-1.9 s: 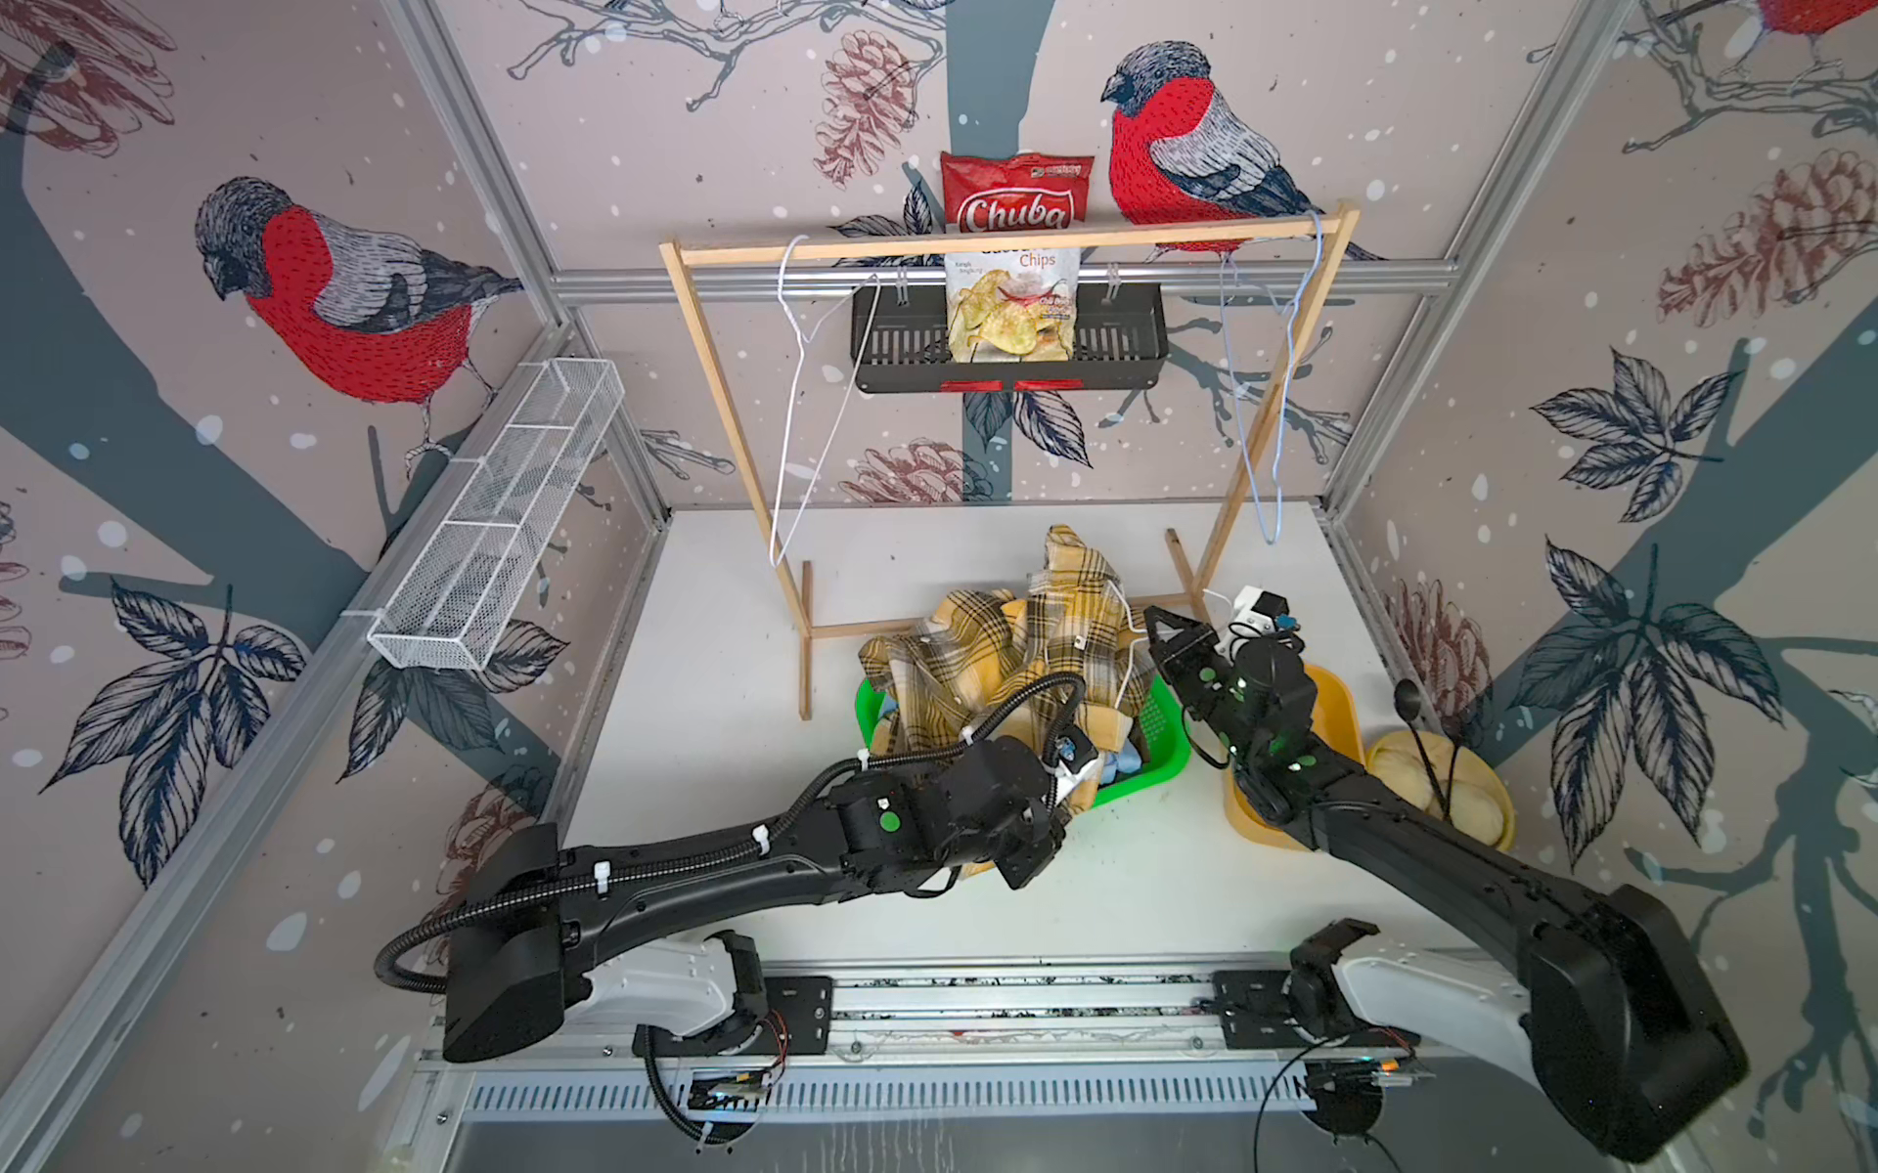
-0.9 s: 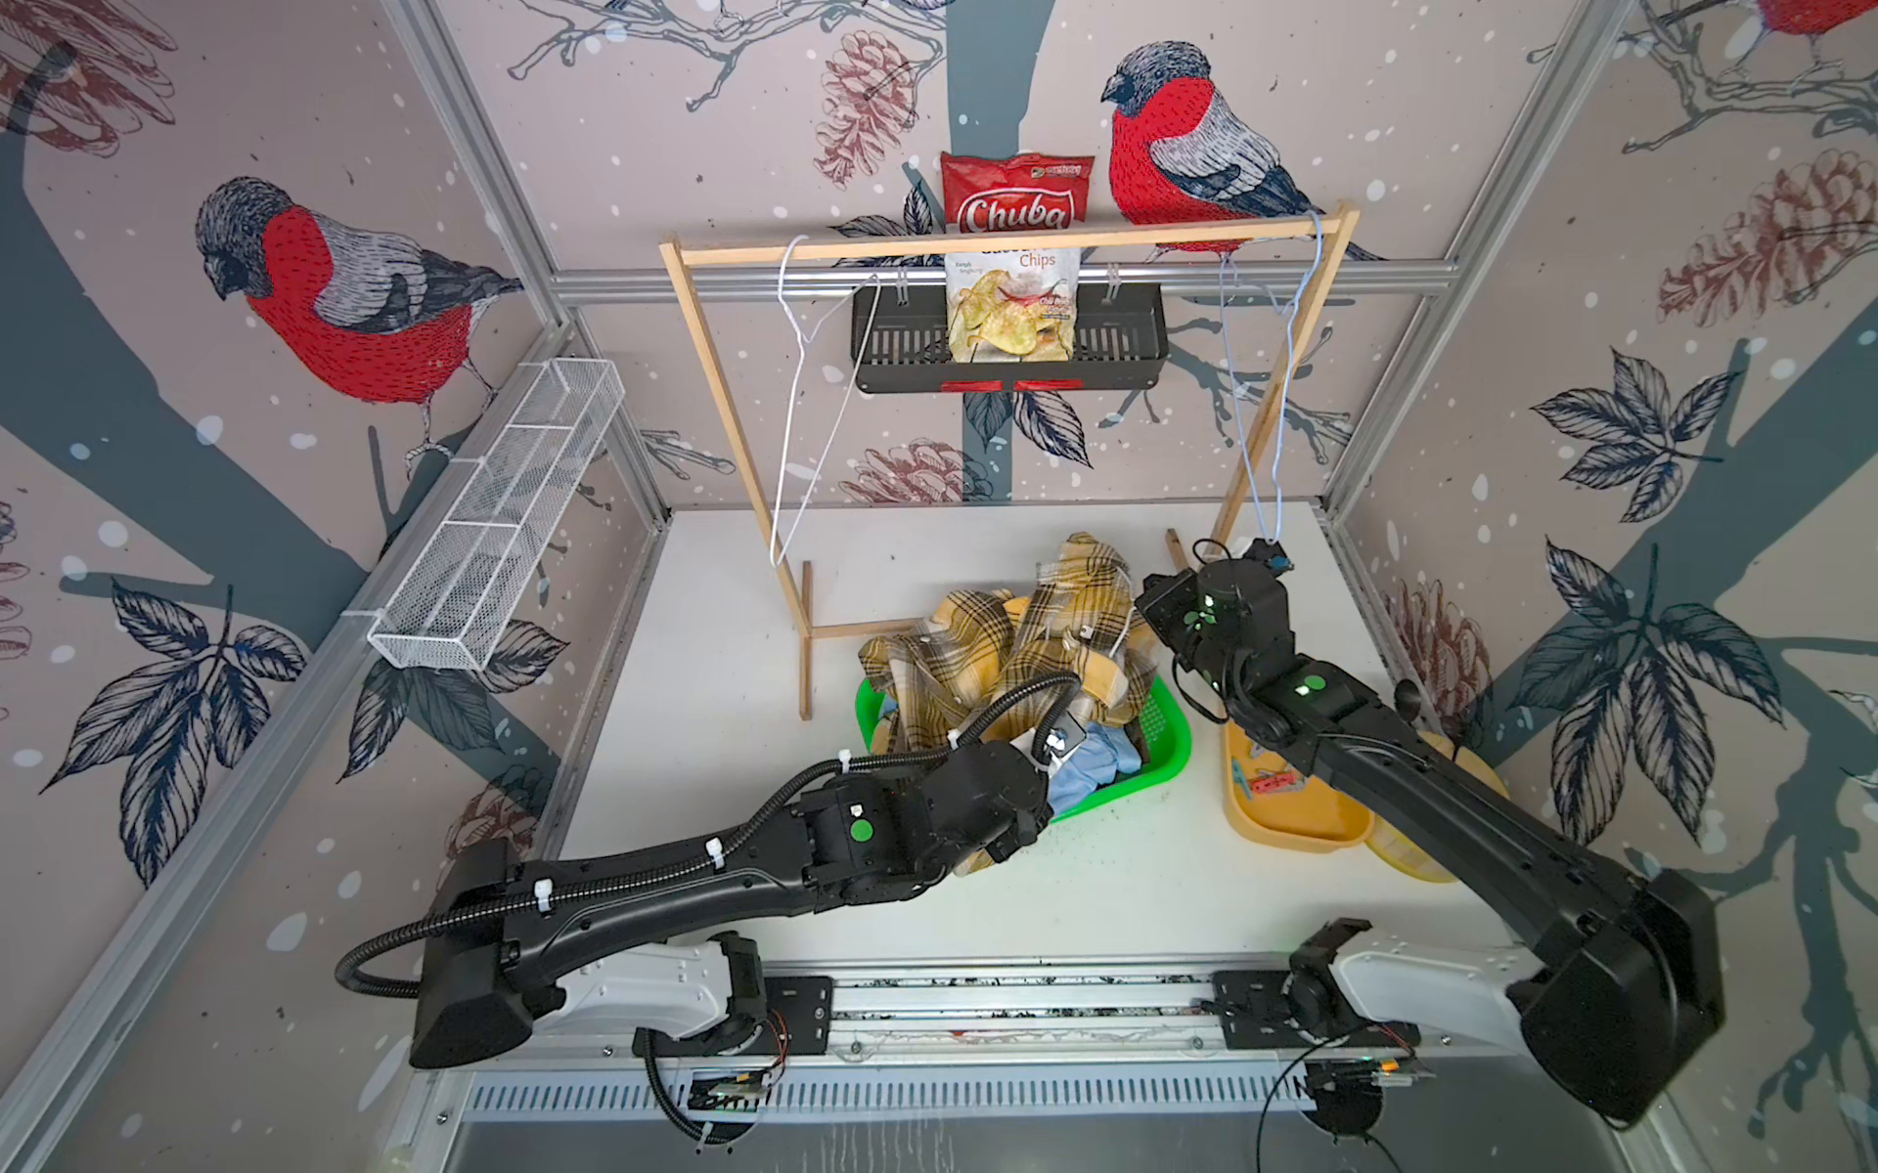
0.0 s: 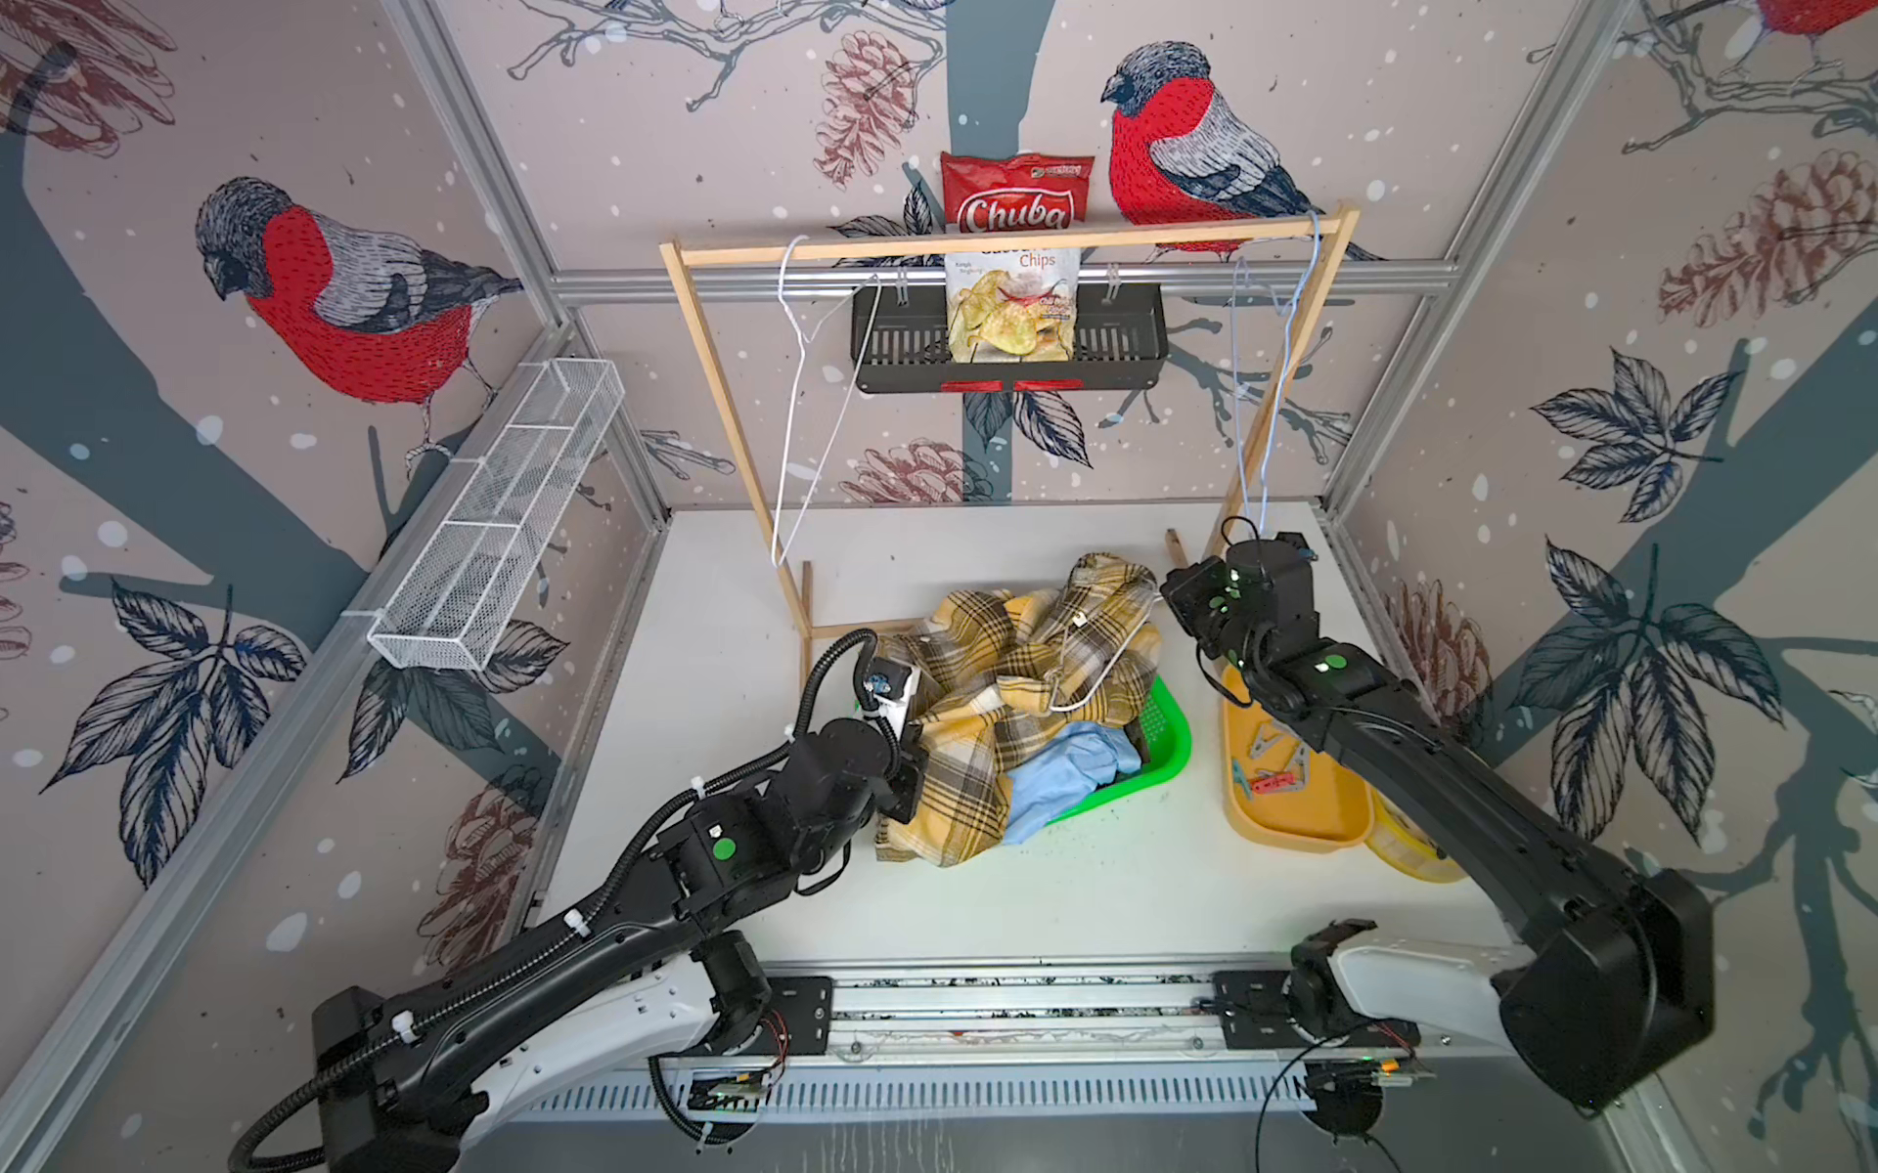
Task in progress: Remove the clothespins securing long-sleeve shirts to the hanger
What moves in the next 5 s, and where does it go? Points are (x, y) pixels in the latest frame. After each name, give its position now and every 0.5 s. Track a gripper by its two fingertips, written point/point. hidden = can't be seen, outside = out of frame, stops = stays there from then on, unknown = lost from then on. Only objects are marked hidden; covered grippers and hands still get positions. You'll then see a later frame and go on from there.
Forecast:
white wire hanger: (1103, 651) (1106, 663) (1106, 669) (1106, 671) (1109, 672) (1109, 676) (1109, 667) (1087, 604) (994, 544) (929, 421) (937, 356)
robot's left gripper: (916, 725)/(919, 726) (957, 708)/(960, 709) (964, 709)/(999, 719) (969, 655)/(1026, 710) (1016, 682)/(1061, 762) (1075, 704)/(1092, 744) (1083, 714)/(1084, 717) (1022, 681)/(1024, 683) (907, 644)/(910, 647) (881, 551)/(885, 553) (911, 447)/(915, 448)
robot's right gripper: (1172, 571)/(1174, 575) (1168, 577)/(1169, 581) (1159, 588)/(1161, 591) (1160, 588)/(1162, 591) (1157, 595)/(1158, 598) (1156, 598)/(1158, 602) (1154, 595)/(1162, 609) (1182, 525)/(1208, 572) (1197, 529)/(1230, 578) (1174, 556)/(1208, 604) (1157, 570)/(1192, 615)

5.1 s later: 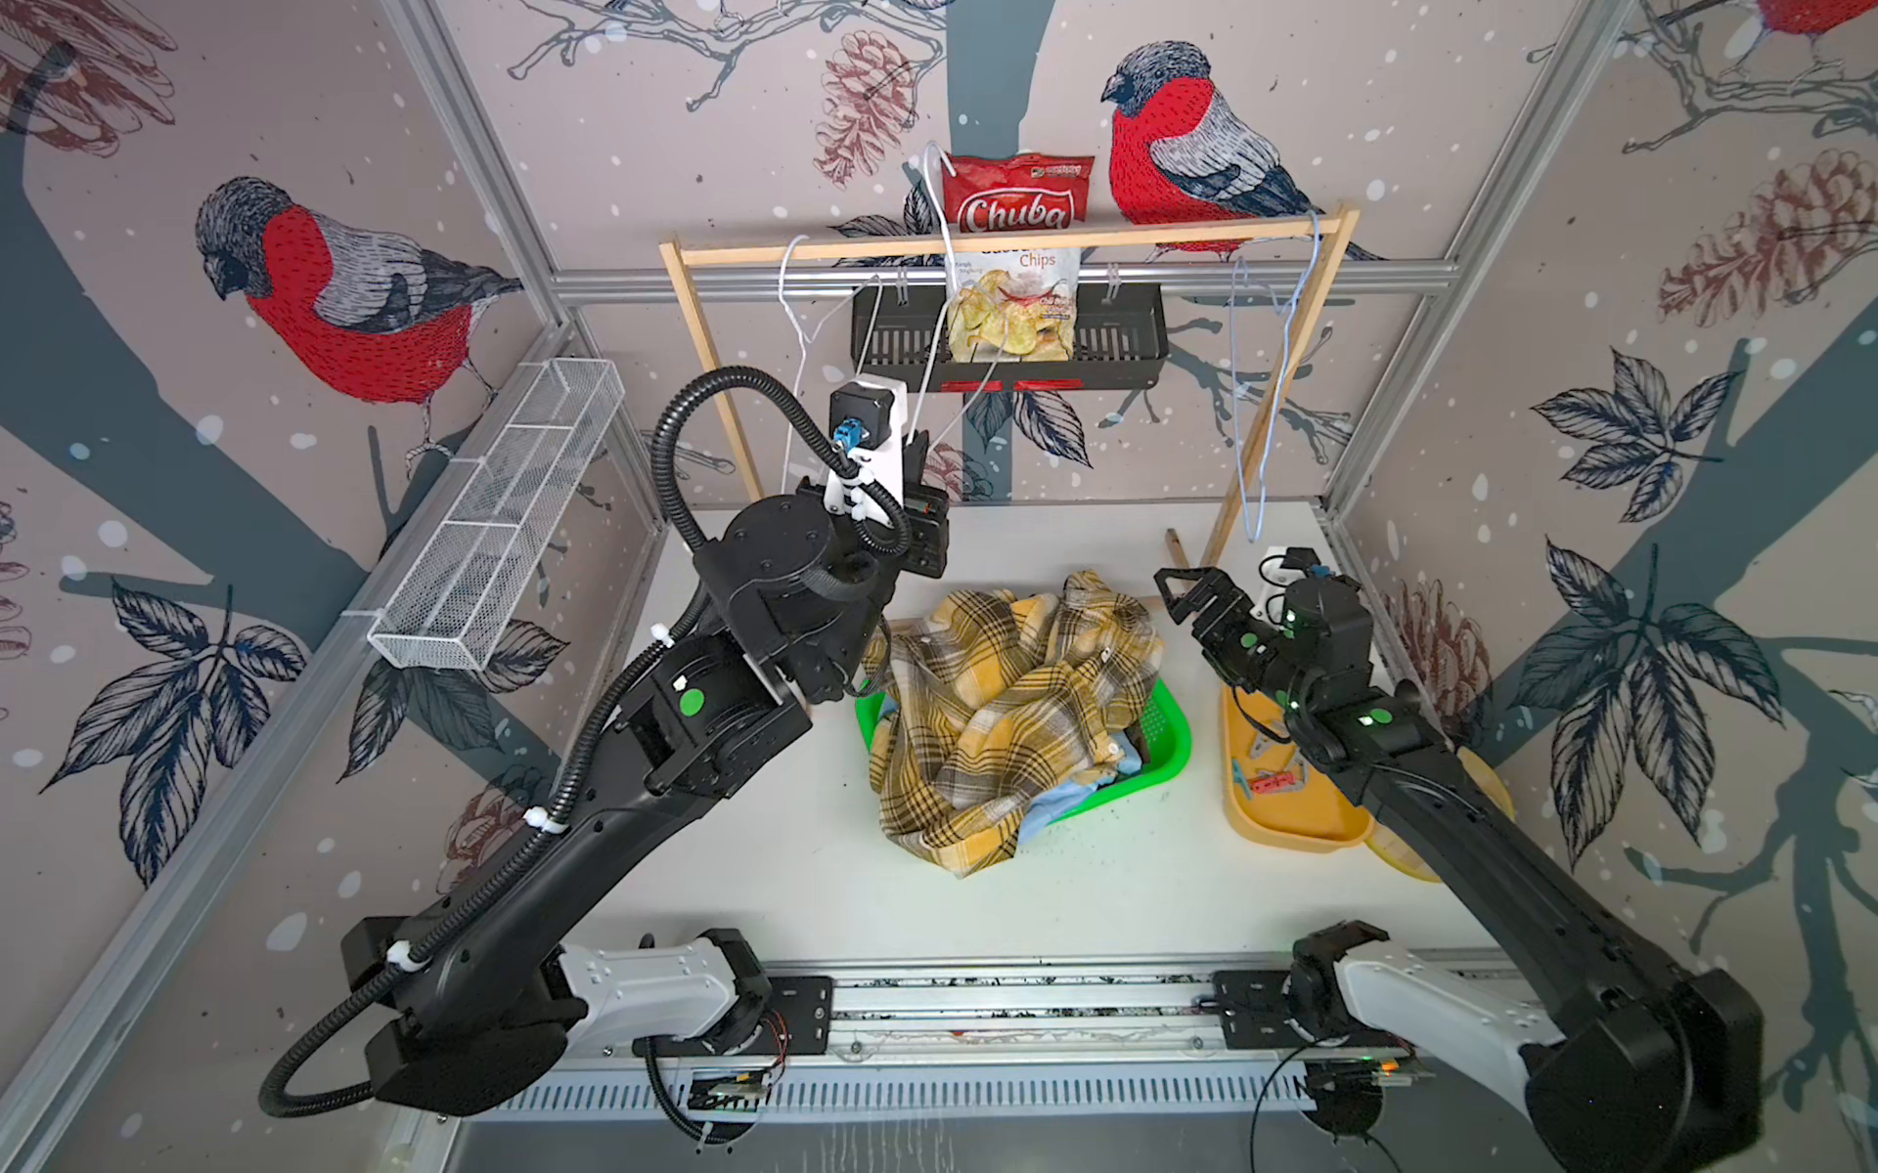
white wire hanger: (942, 346) (983, 375) (992, 369) (989, 381) (991, 385) (966, 382) stops
yellow plaid shirt: (1009, 710) (1009, 710) (1009, 710) (1009, 710) (1007, 717) (1012, 728) (1036, 721) (1063, 720) stops
green plastic basket: (1024, 730) (1024, 730) (1024, 730) (1024, 730) (1025, 729) (1033, 729) (1051, 736) (1074, 739) stops
robot's left gripper: (919, 436)/(923, 437) (946, 460)/(949, 461) (898, 445)/(984, 468) (889, 510)/(975, 554) (954, 723)/(989, 744) (972, 759)/(1002, 773) (997, 773)/(1027, 790) (1014, 761)/(1053, 784) (1004, 737)/(1057, 770) (973, 691)/(1029, 714) (976, 615)/(1033, 626)
robot's right gripper: (1159, 574)/(1195, 619) (1160, 585)/(1194, 630) (1143, 581)/(1179, 626) (1100, 579)/(1142, 617) (1062, 614)/(1070, 620) (1072, 727)/(1079, 732) (1090, 752)/(1103, 762) (1107, 697)/(1160, 732) (1135, 684)/(1197, 711) (1121, 717)/(1155, 722) (1069, 794)/(1091, 790)

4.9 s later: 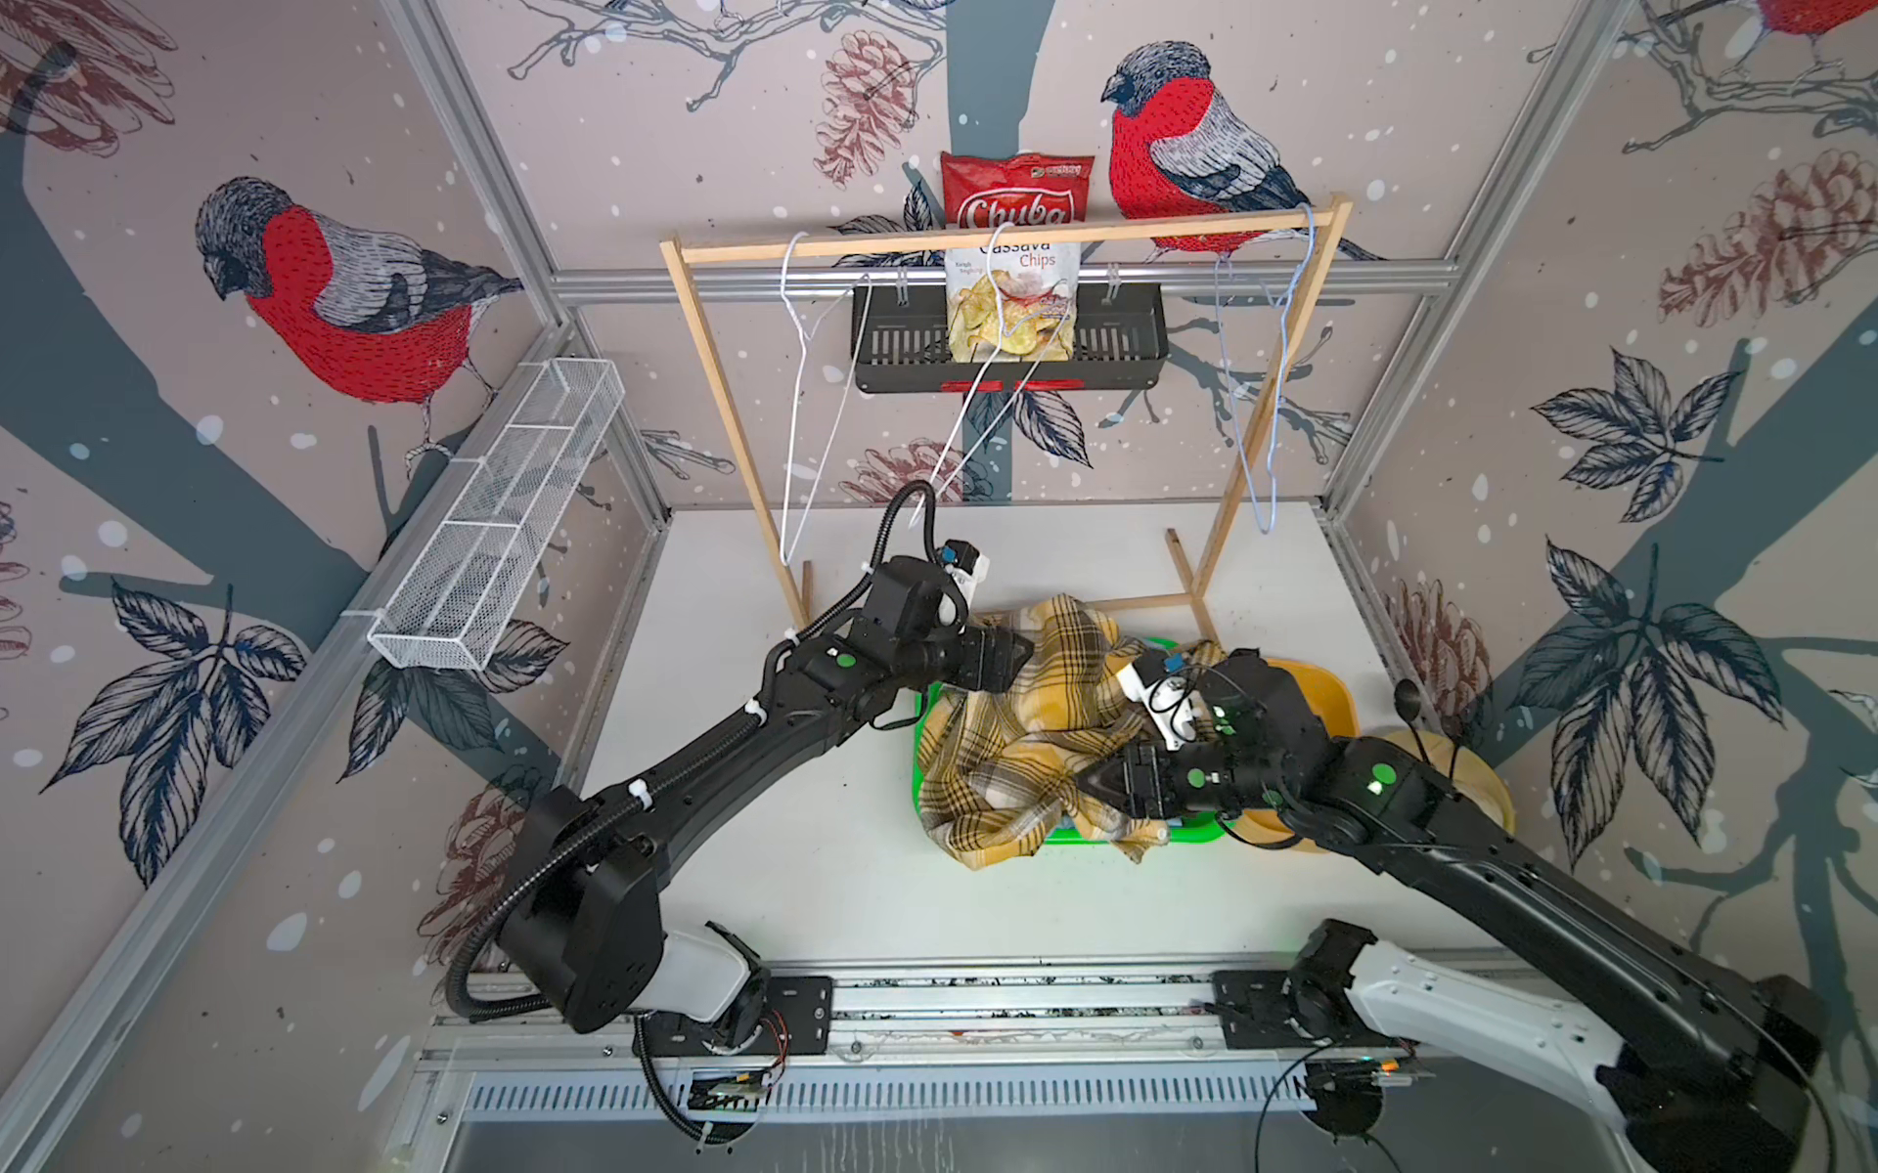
yellow plaid shirt: (1056, 730) (1056, 727) (1058, 731) (1059, 735) (1048, 735) (1032, 733) (1016, 731) (1014, 730) (1015, 716) (1014, 700) (1014, 691)
green plastic basket: (1074, 739) (1074, 739) (1074, 739) (1074, 739) (1067, 737) (1057, 734) (1047, 731) (1045, 730) (1034, 725) (1022, 714) (1020, 710)
light blue shirt: hidden hidden hidden (1092, 786) (1086, 782) (1078, 776) (1070, 770) (1068, 768) (1054, 765) (1036, 759) (1030, 757)
robot's left gripper: (972, 634)/(1029, 648) (1009, 614)/(1055, 622) (1017, 674)/(1046, 682) (1004, 714)/(1035, 719) (1005, 713)/(1037, 718) (986, 715)/(1028, 723) (964, 667)/(1017, 679) (968, 716)/(1001, 737) (955, 746)/(976, 748) (931, 717)/(964, 714) (919, 653)/(987, 659)
robot's right gripper: (1077, 781)/(1101, 778) (1052, 805)/(1073, 804) (1058, 768)/(1079, 771) (1080, 718)/(1119, 728) (1077, 663)/(1104, 672) (1032, 695)/(1055, 701) (1018, 692)/(1039, 698) (1013, 687)/(1035, 693) (1001, 691)/(1036, 697) (977, 659)/(1018, 666) (1008, 624)/(1063, 634)

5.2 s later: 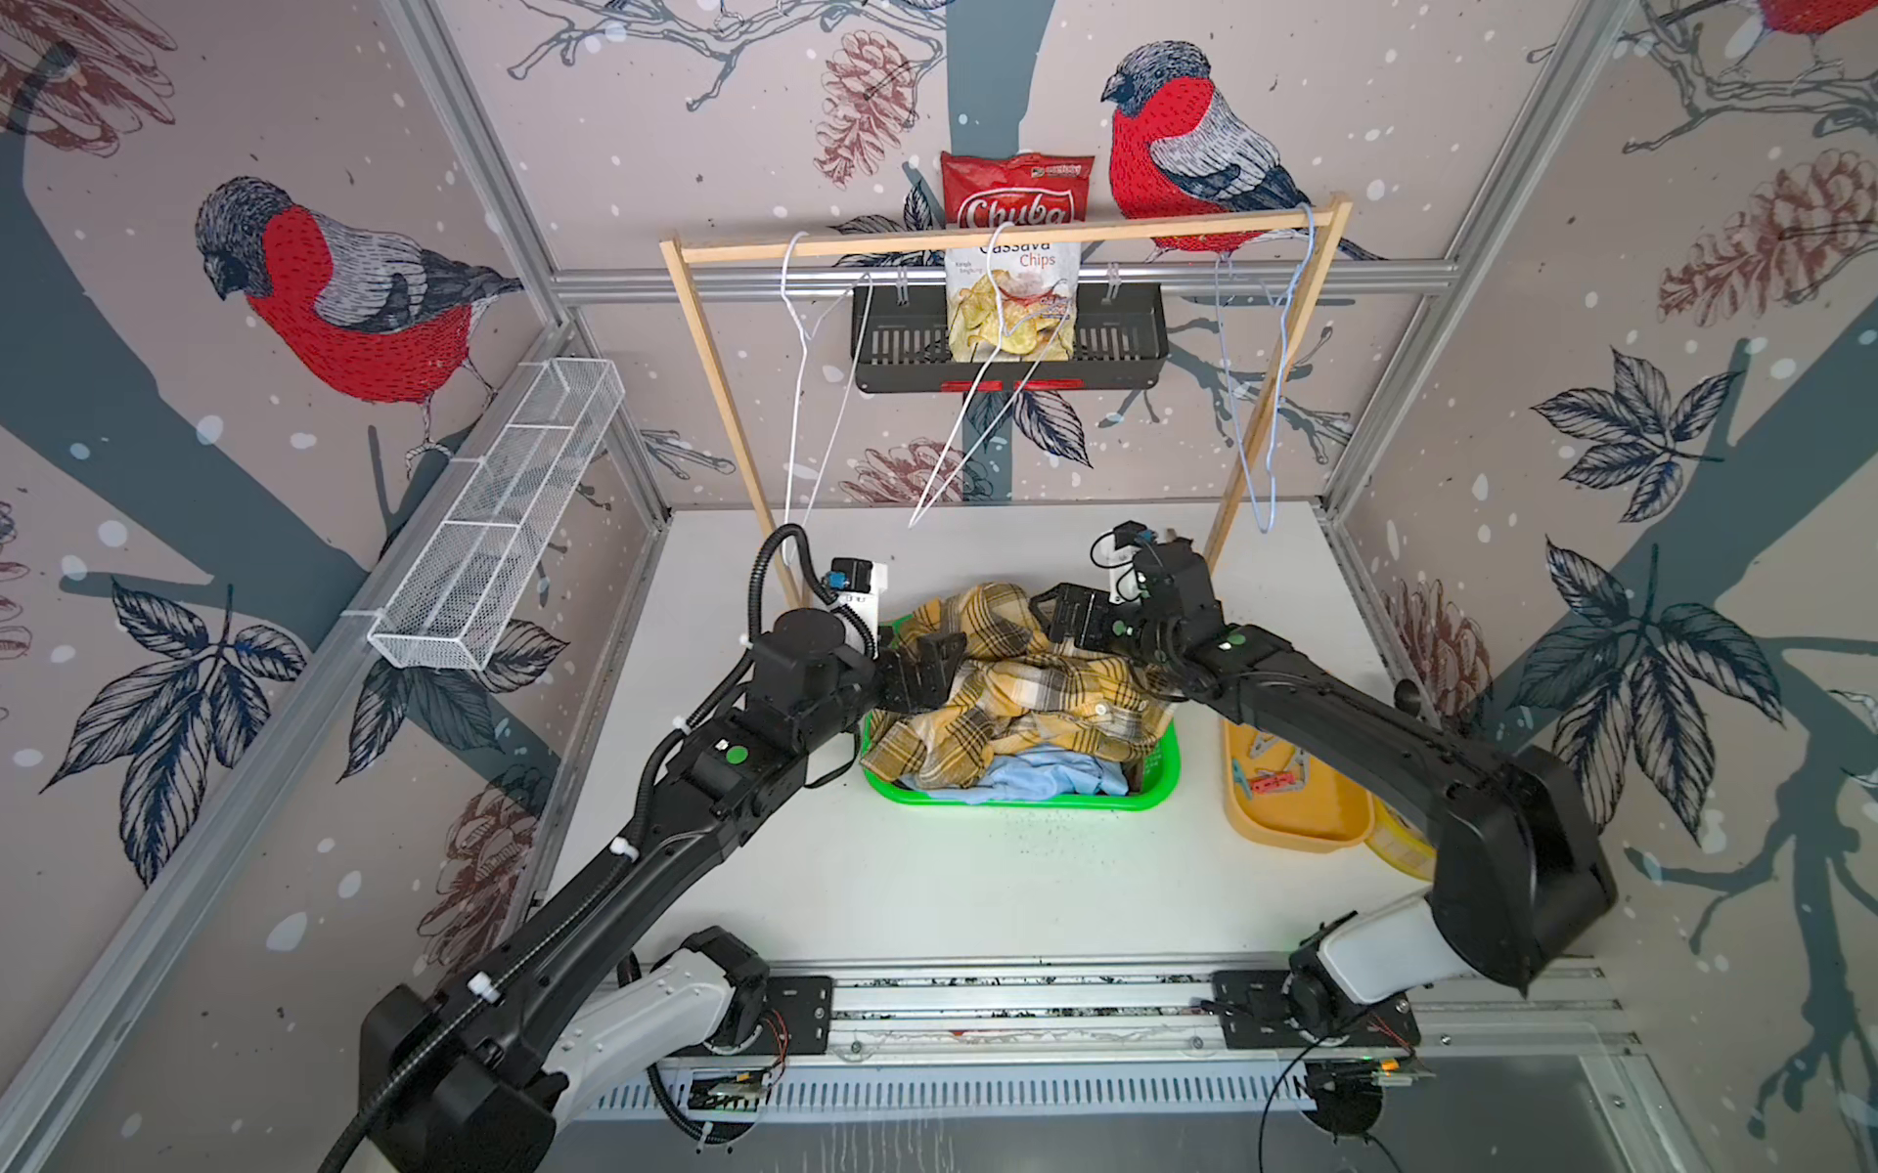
robot's left gripper: (894, 632)/(962, 640) (832, 648)/(904, 646) (839, 649)/(910, 647) (966, 677)/(1027, 705) (1028, 660)/(1081, 688) (1063, 679)/(1065, 680) (1049, 707)/(1051, 708) (1048, 749)/(1050, 750) (1009, 672)/(1074, 712) (1041, 624)/(1105, 659) (1099, 634)/(1101, 635)
robot's right gripper: (1030, 604)/(1086, 615) (1046, 620)/(1082, 621) (994, 571)/(1013, 568) (993, 558)/(1008, 556) (999, 563)/(1017, 566) (1008, 555)/(1023, 563) (1024, 534)/(1036, 550) (1051, 489)/(1043, 515) (1045, 508)/(1040, 529) (1040, 522)/(1034, 542) (1043, 530)/(1032, 553)

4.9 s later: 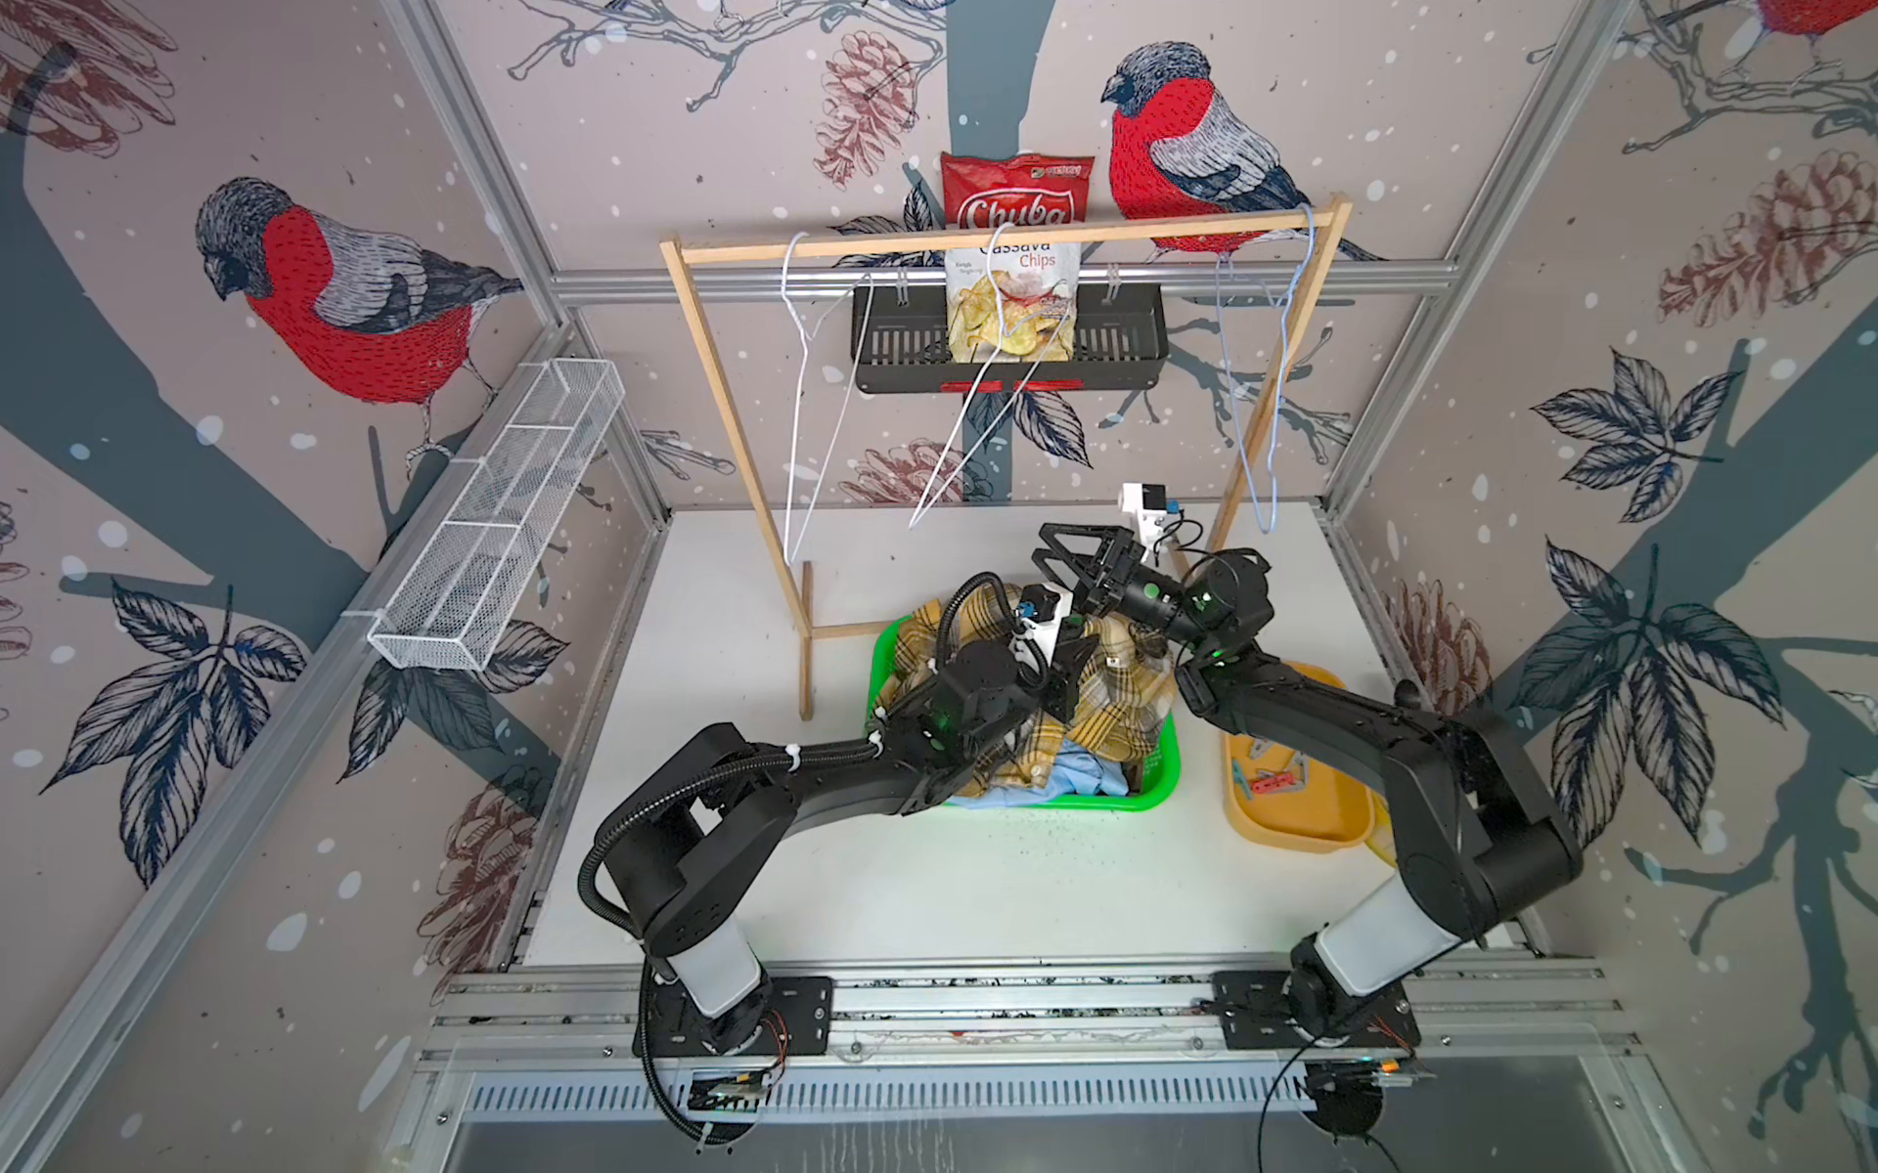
robot's left gripper: (1088, 633)/(1097, 638) (1114, 642)/(1116, 644) (1087, 664)/(1088, 665) (1078, 666)/(1080, 667) (1046, 690)/(1047, 691) (1035, 679)/(1077, 698) (1013, 638)/(1079, 670) (766, 685)/(845, 677) (690, 699)/(761, 676) (699, 678)/(772, 658) (702, 673)/(775, 655)
robot's right gripper: (1042, 529)/(1033, 553) (1037, 536)/(1023, 560) (1037, 536)/(1021, 565) (1045, 534)/(1028, 569) (1052, 519)/(1057, 552) (1084, 521)/(1114, 548) (1156, 565)/(1202, 588) (1220, 653)/(1290, 675) (1263, 668)/(1340, 694) (1251, 650)/(1325, 667) (1248, 646)/(1322, 663)

